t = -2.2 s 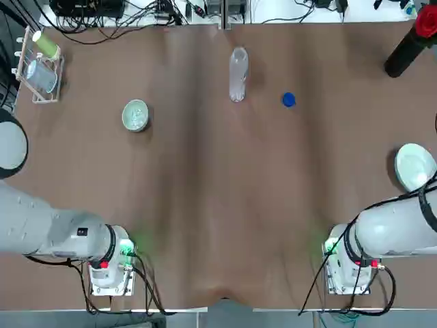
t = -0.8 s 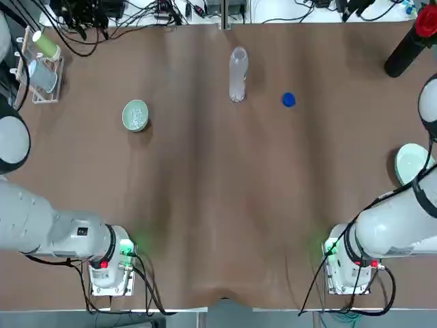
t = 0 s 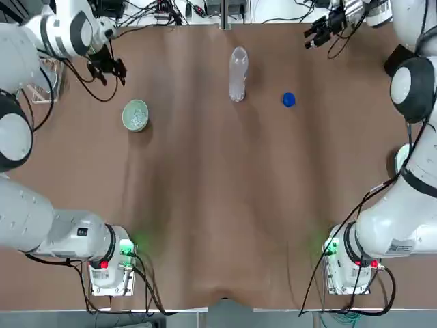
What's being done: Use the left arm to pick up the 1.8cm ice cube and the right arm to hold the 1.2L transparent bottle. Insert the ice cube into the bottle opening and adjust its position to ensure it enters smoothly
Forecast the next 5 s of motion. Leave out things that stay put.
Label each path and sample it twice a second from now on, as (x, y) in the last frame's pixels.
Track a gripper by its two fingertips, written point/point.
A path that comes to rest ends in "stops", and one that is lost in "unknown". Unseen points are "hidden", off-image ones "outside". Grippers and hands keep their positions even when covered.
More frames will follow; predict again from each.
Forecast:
small ice cube: (137, 115) (137, 115) (137, 115) (137, 115) (137, 115) (137, 115) (138, 116) (136, 111) (134, 106) (133, 98) (146, 77)
left gripper: (105, 85)/(124, 85) (115, 98)/(134, 98) (124, 105)/(141, 106) (126, 111)/(143, 112) (128, 115)/(144, 116) (131, 118)/(145, 119) (135, 117)/(142, 118) (132, 112)/(140, 113) (130, 107)/(138, 108) (129, 98)/(137, 99) (142, 78)/(150, 77)
right gripper: (305, 34)/(306, 48) (275, 45)/(277, 62) (259, 61)/(261, 81) (251, 66)/(252, 86) (245, 71)/(245, 91) (244, 70)/(243, 90) stops

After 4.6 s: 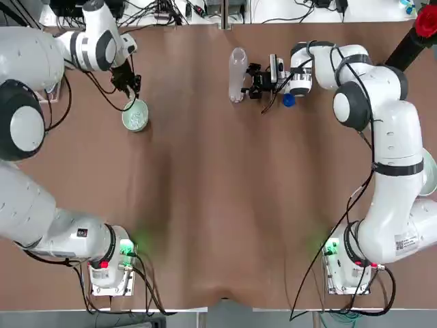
small ice cube: (133, 96) (149, 72) (178, 48) (202, 46) (227, 44) (233, 45) (236, 46) (238, 48) (238, 49) (237, 51) (237, 61)
left gripper: (129, 96)/(137, 97) (145, 73)/(154, 72) (173, 50)/(182, 47) (198, 48)/(206, 44) (222, 47)/(231, 42) (229, 48)/(238, 42) (232, 49)/(240, 43) (234, 50)/(243, 45) (234, 52)/(243, 47) (233, 54)/(243, 48) (230, 54)/(243, 46)

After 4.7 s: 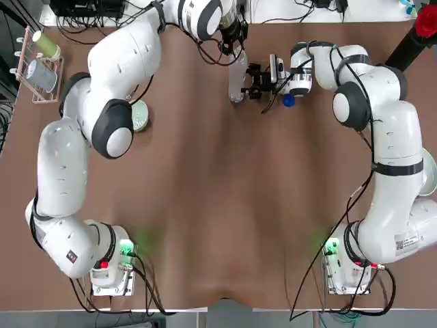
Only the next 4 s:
small ice cube: (237, 52) (237, 67) (236, 82) (236, 97) stops
left gripper: (232, 55)/(244, 49) (228, 53)/(242, 45) (224, 52)/(240, 41) (220, 51)/(238, 37) (181, 42)/(202, 29) (136, 30)/(160, 24) outside outside outside
right gripper: (242, 70)/(241, 90) (244, 69)/(243, 88) (245, 67)/(244, 86) (247, 65)/(246, 84) (249, 59)/(251, 79) (274, 36)/(277, 51) (302, 28)/(300, 37) (330, 19)/(345, 15) (369, 12)/(395, 14)

